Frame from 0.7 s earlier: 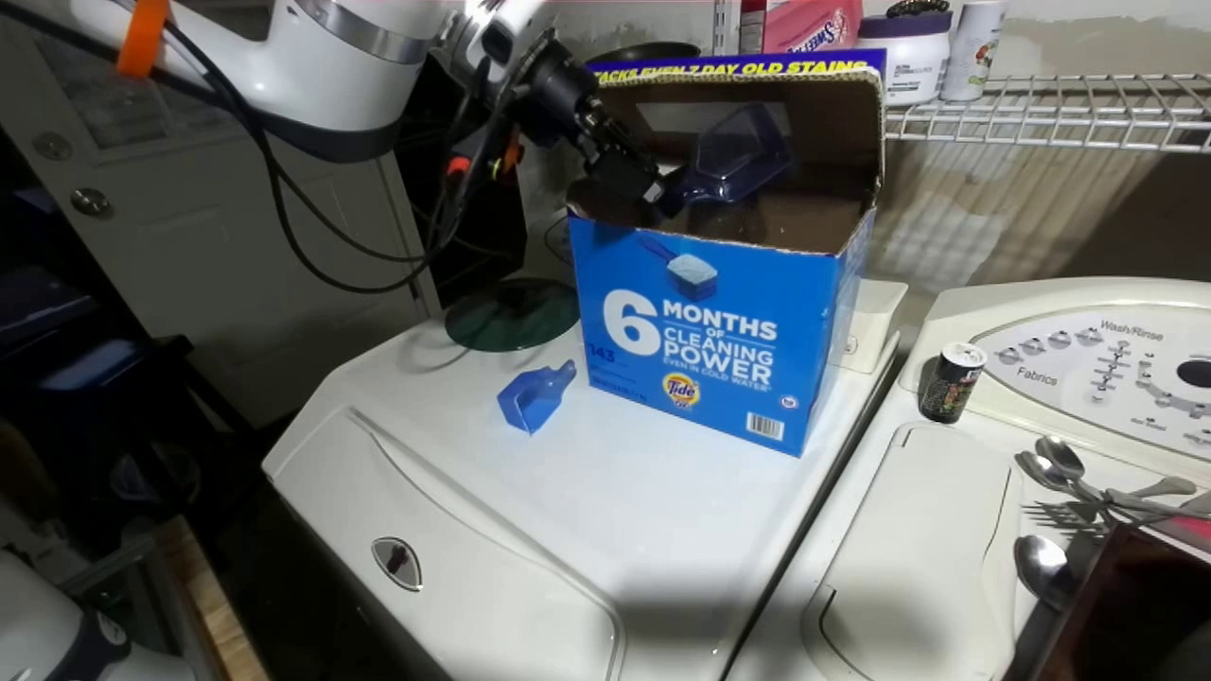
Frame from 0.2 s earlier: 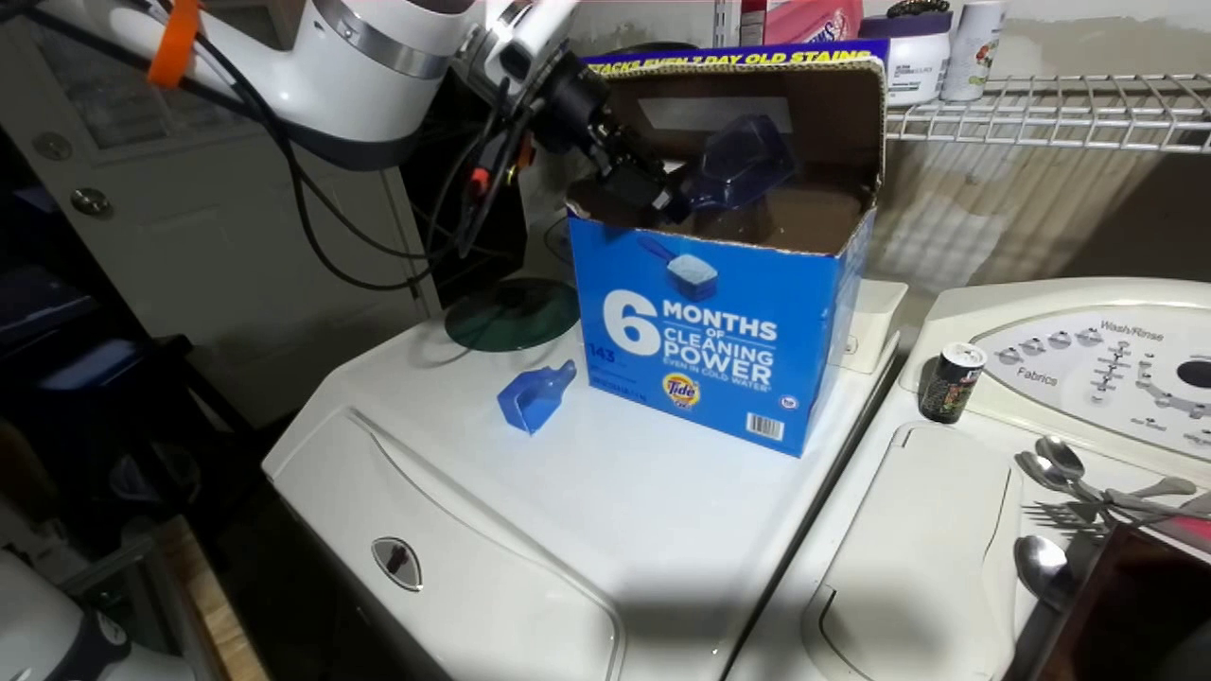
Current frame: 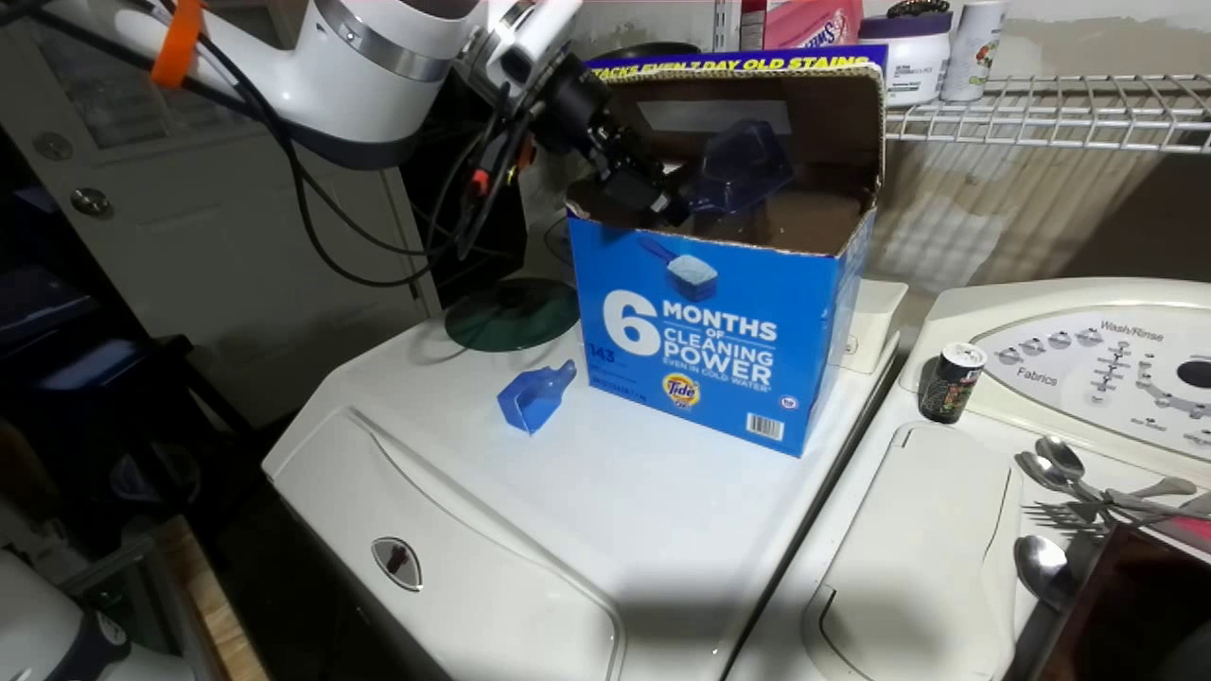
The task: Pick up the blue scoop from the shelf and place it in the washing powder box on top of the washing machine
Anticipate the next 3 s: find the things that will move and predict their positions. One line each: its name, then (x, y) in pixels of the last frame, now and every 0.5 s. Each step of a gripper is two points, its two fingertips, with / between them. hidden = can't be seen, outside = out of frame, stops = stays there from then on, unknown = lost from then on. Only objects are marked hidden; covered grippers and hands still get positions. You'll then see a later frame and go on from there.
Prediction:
blue washing powder box with hinged lid: (719, 253) (719, 257) (718, 264) (715, 277) (713, 290) stops
gripper: (683, 216)/(684, 211) (680, 218)/(683, 195) (654, 216)/(670, 188) (579, 196)/(618, 187) (525, 152)/(573, 151) (498, 84)/(550, 82) (535, 52)/(568, 31)

